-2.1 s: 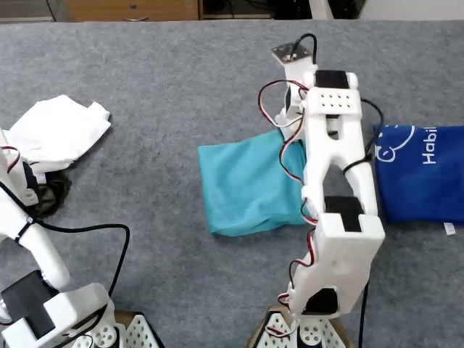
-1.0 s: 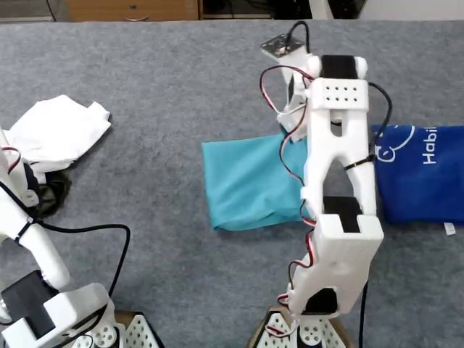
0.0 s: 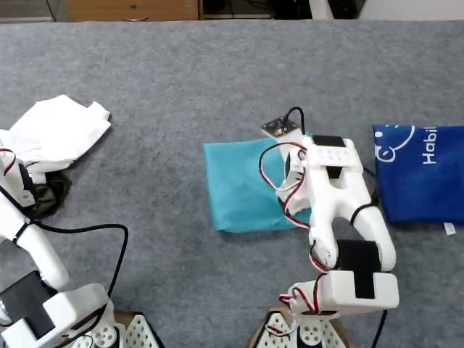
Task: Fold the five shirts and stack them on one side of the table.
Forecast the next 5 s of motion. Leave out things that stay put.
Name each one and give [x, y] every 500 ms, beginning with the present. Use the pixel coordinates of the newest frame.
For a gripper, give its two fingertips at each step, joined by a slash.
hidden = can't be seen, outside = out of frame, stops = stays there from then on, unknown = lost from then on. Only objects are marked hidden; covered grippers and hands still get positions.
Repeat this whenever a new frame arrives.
teal folded shirt: [262, 185] [262, 185] [262, 185] [262, 185] [261, 185] [261, 180] [261, 167] [261, 154] [261, 146] stops
left gripper: [30, 190]/[26, 194] [26, 191]/[22, 196] [9, 197]/[4, 202] [11, 196]/[7, 200] [14, 195]/[10, 199] [15, 194]/[11, 199] [13, 195]/[9, 199] stops
right gripper: [291, 210]/[299, 209] [260, 207]/[267, 204] [261, 194]/[268, 191] [269, 183]/[276, 180] [277, 171]/[283, 169] [281, 156]/[287, 154] [280, 137]/[285, 135] [279, 119]/[284, 115] [279, 111]/[286, 108] [280, 119]/[295, 119] [281, 128]/[304, 130]

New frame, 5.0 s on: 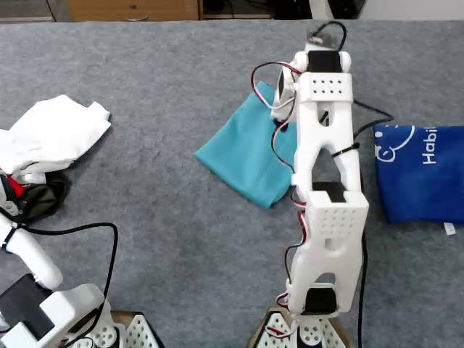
teal folded shirt: [261, 146] [261, 146] [261, 146] [262, 147] [286, 151] [332, 150] [380, 149] [412, 156] [428, 164] [433, 172] [433, 176]
right gripper: [281, 128]/[304, 130] [272, 142]/[298, 141] [260, 148]/[287, 142] [261, 149]/[279, 146] [287, 149]/[293, 149] [330, 144]/[336, 145] [380, 144]/[386, 147] [420, 150]/[426, 153] [441, 157]/[447, 160] [451, 163]/[456, 167] [439, 163]/[449, 169]

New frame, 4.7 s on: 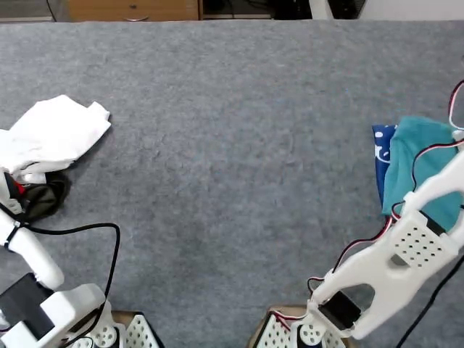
white printed shirt: [52, 137] [52, 137] [52, 137] [52, 137] [52, 137] [52, 137] [52, 137] [52, 137] [46, 135] [90, 144] [135, 153]
red shirt: [10, 187] [10, 187] [10, 187] [10, 187] [10, 187] [10, 188] [10, 190] hidden hidden hidden [71, 189]
dark olive shirt: [35, 193] [35, 193] [35, 193] [35, 193] [35, 193] [35, 193] [35, 193] [33, 193] [31, 190] [28, 180] [25, 171]
left gripper: [16, 194]/[12, 199] [18, 194]/[13, 199] [18, 194]/[13, 199] [18, 194]/[13, 199] [16, 192]/[11, 197] [8, 184]/[1, 191] [17, 178]/[3, 191] [12, 181]/[7, 186] outside outside [130, 144]/[127, 148]
right gripper: [454, 165]/[460, 169] [429, 162]/[442, 170] [411, 169]/[426, 178] [390, 176]/[407, 184] [397, 163]/[414, 172] [380, 167]/[397, 174] [352, 196]/[368, 202] [349, 219]/[364, 223] [350, 224]/[364, 228] [348, 226]/[362, 230] [345, 228]/[359, 233]

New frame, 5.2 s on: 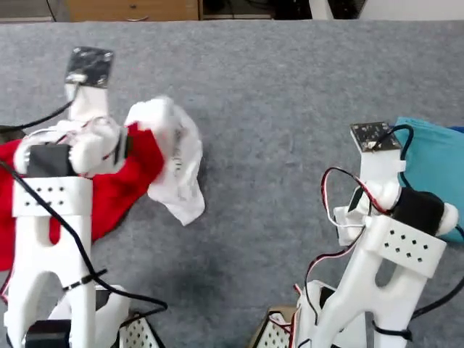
white printed shirt: [152, 157] [155, 158] [155, 159] [155, 159] [155, 159] [155, 159] [155, 159] [155, 159] [155, 159] [165, 152] [182, 140]
red shirt: [71, 189] [80, 189] [79, 185] [50, 183] [41, 185] [37, 188] [33, 191] stops
left gripper: [130, 144]/[127, 148] [103, 190]/[80, 193] [75, 208]/[65, 210] outside outside outside outside [132, 199]/[110, 195] [169, 191]/[147, 183] [177, 169]/[161, 163] [184, 143]/[177, 140]
right gripper: [344, 229]/[358, 233] [344, 229]/[358, 233] [344, 229]/[358, 233] [344, 229]/[358, 233] [341, 229]/[355, 233] [338, 228]/[352, 232] [334, 228]/[348, 231] stops

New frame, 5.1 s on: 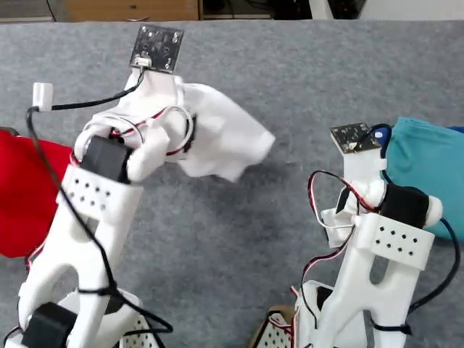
white printed shirt: [185, 138] [193, 159] [202, 175] [202, 178] [202, 178] [202, 178] [202, 178] [202, 178] [200, 175] [196, 171] [183, 160]
left gripper: [186, 138]/[181, 135] [231, 174]/[217, 166] [186, 170]/[166, 165] [77, 174]/[59, 176] [72, 181]/[53, 184] [139, 212]/[122, 206] [216, 250]/[203, 234] [262, 273]/[252, 252] [260, 256]/[253, 241] [258, 232]/[253, 224] [217, 171]/[214, 167]
right gripper: [332, 230]/[346, 233] [332, 230]/[346, 233] [317, 229]/[331, 231] [279, 231]/[294, 228] [300, 204]/[315, 202] [337, 206]/[351, 208] [374, 217]/[386, 223] [394, 224]/[406, 233] stops

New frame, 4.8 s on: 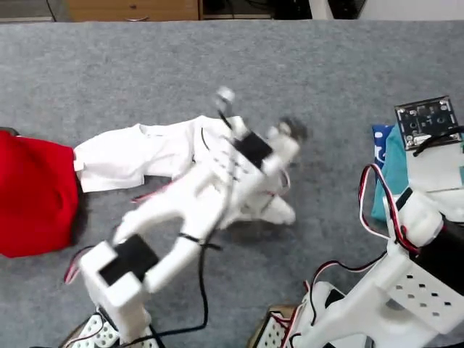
white printed shirt: [192, 166] [164, 155] [124, 161] [121, 168] [120, 171] [120, 171] [120, 171] [120, 171] [120, 171] [122, 173] [128, 178]
left gripper: [251, 204]/[247, 200] [153, 142]/[149, 141] [24, 166]/[22, 171] [13, 196]/[11, 201] [9, 208]/[7, 213] stops
right gripper: [393, 225]/[405, 233] [383, 223]/[394, 229] [328, 207]/[341, 202] [261, 164]/[274, 153] [207, 141]/[222, 128] [193, 143]/[207, 129] [185, 144]/[200, 129] [187, 148]/[196, 139] [188, 149]/[194, 145] [194, 158]/[199, 154] [218, 189]/[225, 184]

